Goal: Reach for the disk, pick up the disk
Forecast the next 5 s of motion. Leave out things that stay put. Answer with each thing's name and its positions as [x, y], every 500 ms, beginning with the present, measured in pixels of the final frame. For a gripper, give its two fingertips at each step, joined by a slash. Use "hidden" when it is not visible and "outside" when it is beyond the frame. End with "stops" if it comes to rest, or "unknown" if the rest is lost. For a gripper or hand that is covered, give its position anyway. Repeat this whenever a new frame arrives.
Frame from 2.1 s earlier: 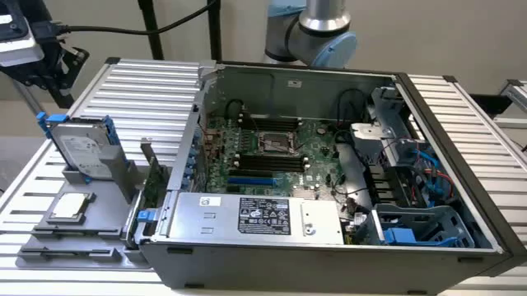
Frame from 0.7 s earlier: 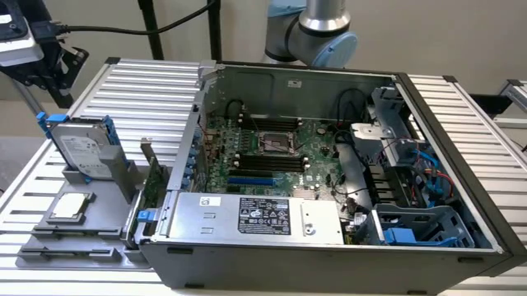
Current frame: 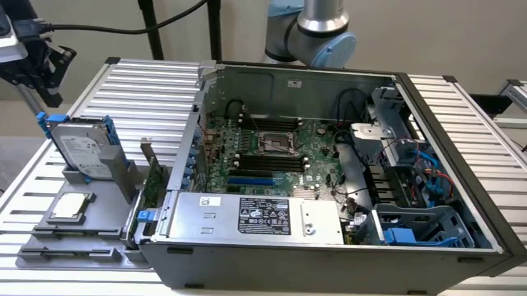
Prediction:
gripper: [58, 104]/[58, 104] [50, 102]/[50, 102] stops

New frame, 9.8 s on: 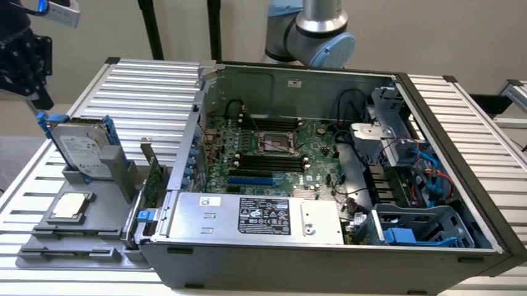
gripper: [47, 107]/[46, 107] [49, 107]/[49, 107] [51, 107]/[51, 107] [53, 106]/[51, 109] [58, 102]/[48, 115] [61, 103]/[49, 121] [64, 108]/[52, 125] [66, 112]/[54, 129] [69, 116]/[57, 133] [71, 119]/[60, 137] [73, 123]/[62, 140]

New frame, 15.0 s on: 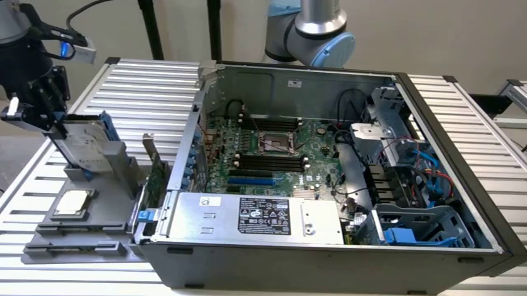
hard disk in blue caddy: [85, 144] [81, 135] [78, 126] [74, 118] [71, 108] [72, 97] [79, 84] [88, 72] [98, 59] [110, 48] [125, 38]
gripper: [67, 128]/[62, 137] [63, 121]/[57, 130] [57, 111]/[51, 120] [51, 100]/[44, 109] [46, 88]/[39, 98] [47, 76]/[40, 85] [55, 62]/[48, 71] [64, 48]/[57, 57] [74, 33]/[67, 41] [86, 18]/[79, 27] [100, 8]/[94, 16]

